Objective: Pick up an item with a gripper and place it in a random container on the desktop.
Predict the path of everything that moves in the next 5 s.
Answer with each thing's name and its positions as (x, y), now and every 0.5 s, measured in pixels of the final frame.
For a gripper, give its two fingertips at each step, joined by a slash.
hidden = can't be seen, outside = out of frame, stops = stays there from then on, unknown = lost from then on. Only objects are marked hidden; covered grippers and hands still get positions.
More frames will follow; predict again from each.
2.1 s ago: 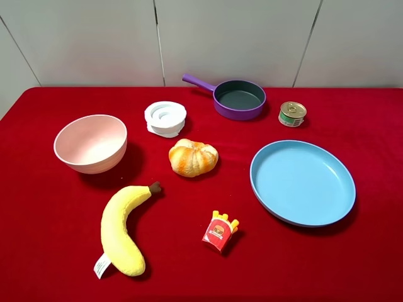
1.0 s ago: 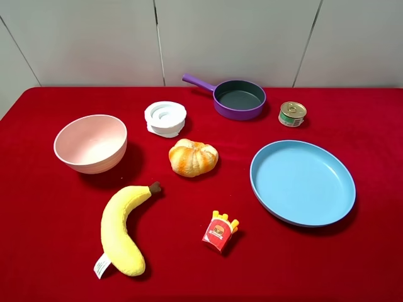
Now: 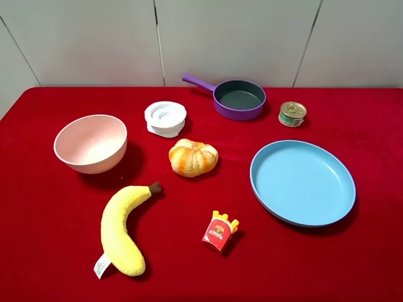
black robot gripper: outside outside outside (50, 113)/(54, 101) (95, 87)/(99, 77) (128, 84)/(131, 75) (141, 107)/(145, 96) (154, 141)/(156, 128) (173, 159)/(172, 142) (188, 171)/(186, 149) (199, 175)/(193, 150)

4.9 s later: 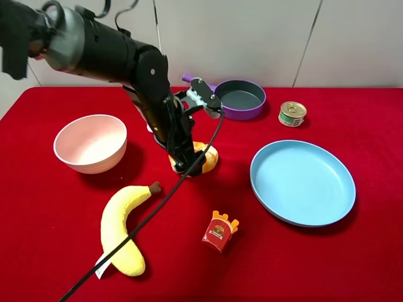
golden croissant bread: (193, 158) (193, 158) (193, 159) (194, 158) (194, 158) (195, 157) (197, 155) (201, 148) (207, 141) (218, 134) (212, 119)
black robot gripper: (198, 175)/(192, 150) (204, 177)/(196, 150) (205, 179)/(196, 150) (204, 178)/(197, 152) (204, 176)/(198, 153) (205, 174)/(199, 154) (207, 172)/(201, 152) (211, 165)/(205, 146) (218, 156)/(212, 138) (232, 148)/(225, 129) (227, 129)/(220, 113)

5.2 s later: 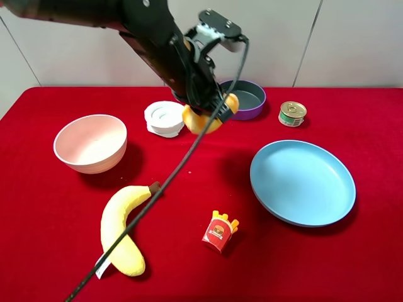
golden croissant bread: (210, 113) (177, 100) (144, 92) (116, 95) (101, 107) (92, 122) (91, 132) (91, 136) (91, 140) (92, 146) (94, 153)
black robot gripper: (225, 121)/(217, 107) (189, 102)/(184, 91) (153, 92)/(151, 81) (124, 93)/(123, 83) (109, 105)/(108, 95) (101, 121)/(100, 110) (101, 131)/(100, 120) (102, 135)/(100, 124) (103, 137)/(99, 125) (107, 139)/(97, 124) (111, 141)/(96, 123)

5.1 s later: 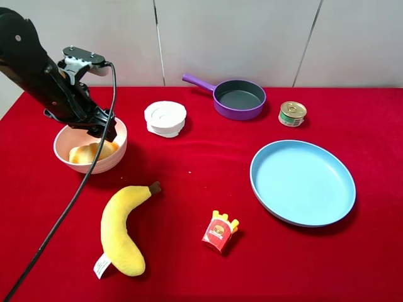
black robot gripper: (111, 141)/(96, 123) (111, 141)/(96, 123) (106, 140)/(91, 122) (81, 136)/(68, 120) outside outside outside outside outside outside outside

